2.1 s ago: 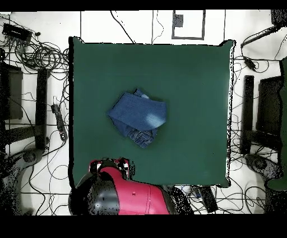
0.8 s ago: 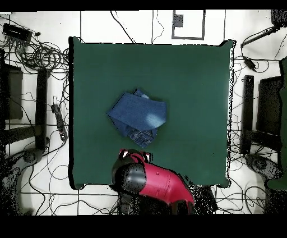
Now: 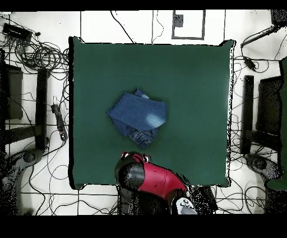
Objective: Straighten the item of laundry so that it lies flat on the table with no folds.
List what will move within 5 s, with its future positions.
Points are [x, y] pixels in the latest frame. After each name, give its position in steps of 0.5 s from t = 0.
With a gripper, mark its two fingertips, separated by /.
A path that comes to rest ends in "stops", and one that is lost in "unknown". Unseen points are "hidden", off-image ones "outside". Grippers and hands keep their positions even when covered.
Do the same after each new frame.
gripper: [133, 154]/[142, 156] [134, 158]/[142, 159] [133, 160]/[141, 161] [134, 156]/[142, 157] [134, 156]/[142, 157] [134, 155]/[142, 156] [134, 155]/[142, 156] [134, 156]/[142, 156] [134, 153]/[142, 154] [135, 143]/[143, 144] [137, 137]/[145, 138]

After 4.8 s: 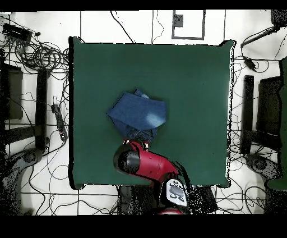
blue denim jeans: [138, 117] [138, 116] [138, 116] [138, 116] [138, 116] [137, 116] [137, 115] [136, 113] [135, 113] [136, 121] [138, 135]
gripper: [135, 141]/[144, 142] [139, 134]/[147, 135] [142, 127]/[151, 128] [144, 127]/[152, 128] [145, 127]/[150, 128] [146, 127]/[147, 127] [145, 127]/[146, 128] [140, 127]/[141, 127] [138, 127]/[139, 127] [136, 134]/[137, 134] [132, 149]/[133, 150]

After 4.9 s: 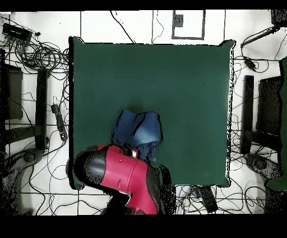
blue denim jeans: [136, 136] [145, 132] [150, 126] [149, 120] [148, 119] [146, 117] [143, 115] [139, 113] [138, 108] [138, 105] [139, 104]
gripper: [132, 149]/[133, 150] [141, 153]/[142, 153] [165, 121]/[166, 122] [166, 110]/[167, 110] [161, 105]/[162, 106] [154, 102]/[155, 102] [146, 100]/[147, 100] [131, 115]/[131, 115] [131, 100]/[132, 100] [135, 95]/[136, 95] [138, 89]/[139, 89]

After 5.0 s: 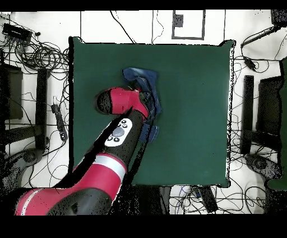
blue denim jeans: [139, 104] [139, 103] [139, 103] [138, 104] [138, 104] [137, 104] [136, 105] [135, 106] [133, 103] stops
gripper: [137, 88]/[140, 88] [136, 83]/[144, 84] [136, 85]/[144, 87] [133, 89]/[141, 91] [128, 92]/[136, 94] [122, 93]/[130, 97] [118, 94]/[126, 98] [118, 110]/[126, 113] [114, 114]/[122, 116] [127, 94]/[135, 99] [128, 100]/[136, 105]

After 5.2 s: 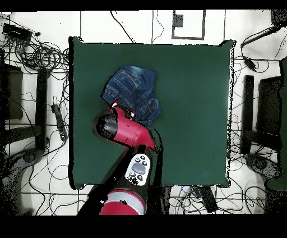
gripper: [125, 103]/[132, 108] [117, 108]/[124, 113] [115, 111]/[122, 116] [115, 111]/[122, 115] [116, 111]/[124, 115] [115, 113]/[122, 117] [112, 113]/[119, 118] [108, 112]/[115, 118] [103, 114]/[109, 120] [108, 117]/[114, 123] [110, 118]/[116, 123]

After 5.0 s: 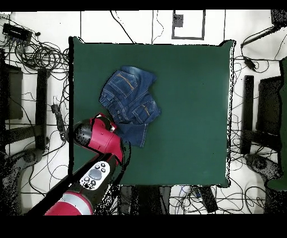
gripper: [110, 118]/[116, 123] [108, 117]/[114, 122] [103, 113]/[110, 119] [99, 114]/[106, 120] [99, 115]/[106, 121] [103, 118]/[109, 124] [109, 116]/[115, 122] [113, 114]/[119, 120] [112, 114]/[118, 120] [111, 114]/[117, 120] [103, 116]/[110, 123]

